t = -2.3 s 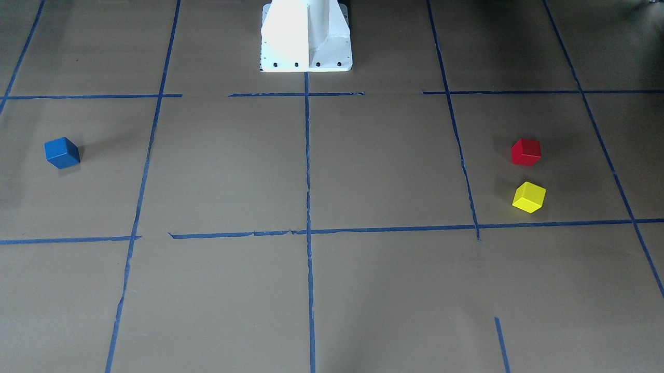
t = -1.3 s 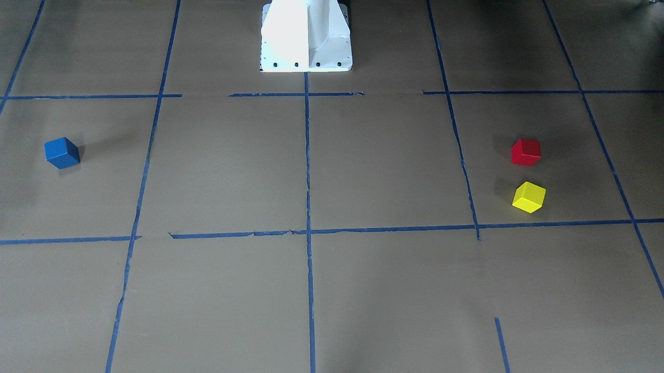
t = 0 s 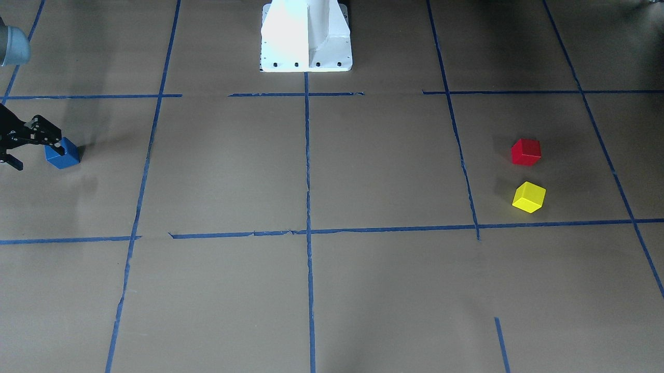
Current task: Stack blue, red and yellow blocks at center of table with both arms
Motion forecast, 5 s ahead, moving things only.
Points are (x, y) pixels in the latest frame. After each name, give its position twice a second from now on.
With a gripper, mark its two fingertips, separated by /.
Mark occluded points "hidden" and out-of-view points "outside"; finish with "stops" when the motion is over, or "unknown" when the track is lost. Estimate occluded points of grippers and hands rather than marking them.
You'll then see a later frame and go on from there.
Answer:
blue block: (62, 153) (62, 153) (62, 153) (64, 152) (114, 156) (188, 164) (276, 168) (307, 169) stops
robot's right gripper: (62, 163)/(23, 177) (67, 158)/(29, 172) (69, 156)/(35, 169) (69, 158)/(47, 166) (105, 162)/(81, 170) (212, 168)/(189, 172) (308, 174)/(285, 175) (322, 172)/(301, 172) (320, 172)/(298, 173) (332, 171)/(296, 174) (322, 167)/(283, 171)

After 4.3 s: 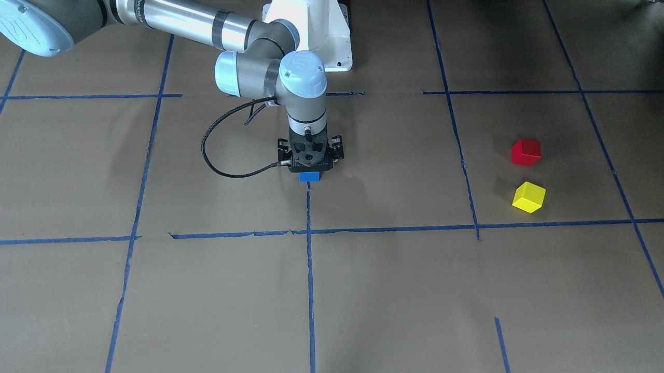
red block: (526, 152) (526, 152) (526, 152) (526, 152) (526, 152) (526, 152) (526, 152) (526, 152) (526, 152) (494, 147) (446, 138)
robot's left gripper: outside outside outside outside (660, 166)/(618, 153) (584, 167)/(548, 158) (556, 162)/(522, 155) (550, 156)/(517, 149) (543, 154)/(512, 148) (534, 157)/(514, 153) (515, 146)/(495, 144)
robot's right gripper: (329, 171)/(295, 174) (330, 170)/(292, 173) (285, 179)/(242, 184) (138, 207)/(87, 222) outside outside stops

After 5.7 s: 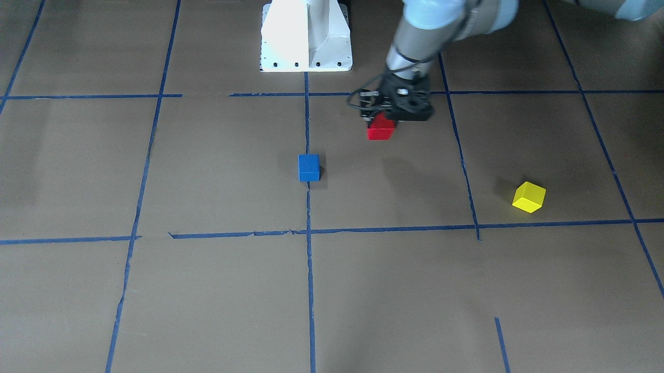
red block: (382, 126) (351, 134) (321, 142) (302, 149) (307, 155) stops
robot's left gripper: (380, 128)/(359, 128) (329, 134)/(306, 135) (315, 144)/(293, 146) (310, 151)/(288, 153) (316, 159)/(294, 161) (318, 160)/(296, 163) (318, 160)/(296, 163) (318, 160)/(296, 162) (319, 161)/(296, 163) (326, 160)/(289, 162) (348, 151)/(308, 151)

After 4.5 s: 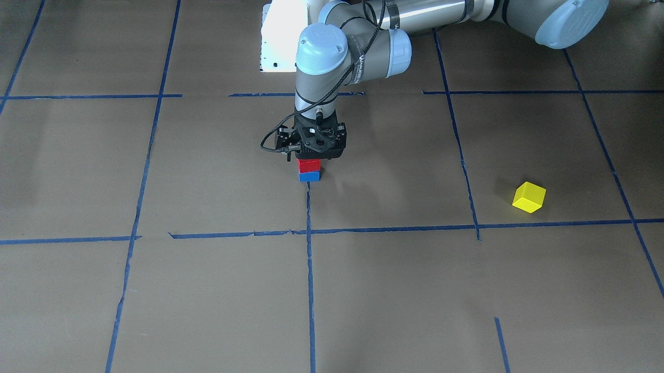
yellow block: (529, 197) (529, 197) (529, 197) (529, 197) (529, 197) (529, 197) (529, 197) (528, 198) (516, 198) (480, 200) (439, 198)
robot's left gripper: (326, 160)/(289, 162) (348, 151)/(308, 151) (434, 172)/(395, 165) (532, 188)/(493, 175) (566, 198)/(528, 185) (565, 202)/(528, 192) (550, 199)/(514, 190) (544, 198)/(509, 189) (531, 200)/(507, 193) (509, 207)/(488, 202) (439, 199)/(417, 199)

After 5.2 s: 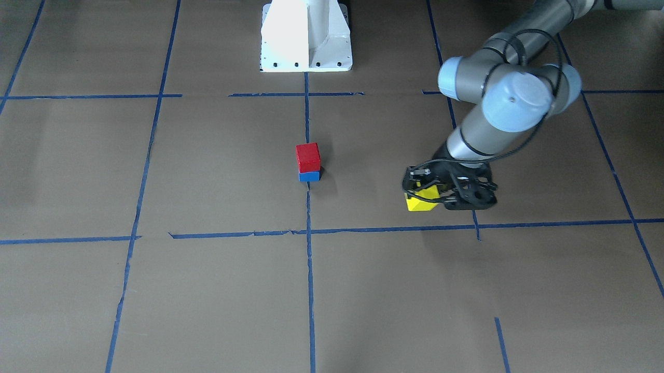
yellow block: (422, 196) (368, 167) (316, 144) (305, 148) stops
robot's left gripper: (414, 190)/(392, 191) (354, 153)/(330, 156) (323, 145)/(299, 148) (313, 151)/(290, 155) (319, 149)/(296, 155) (319, 149)/(297, 154) (317, 147)/(295, 151) (317, 146)/(294, 151) (319, 146)/(290, 151) (324, 138)/(284, 143) (393, 133)/(351, 129)

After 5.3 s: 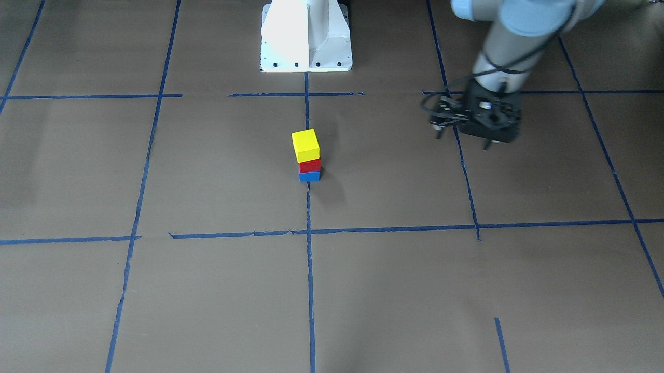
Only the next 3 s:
robot's left gripper: (479, 146)/(436, 137) (620, 143)/(575, 132) outside/(630, 109) outside/(650, 101) stops

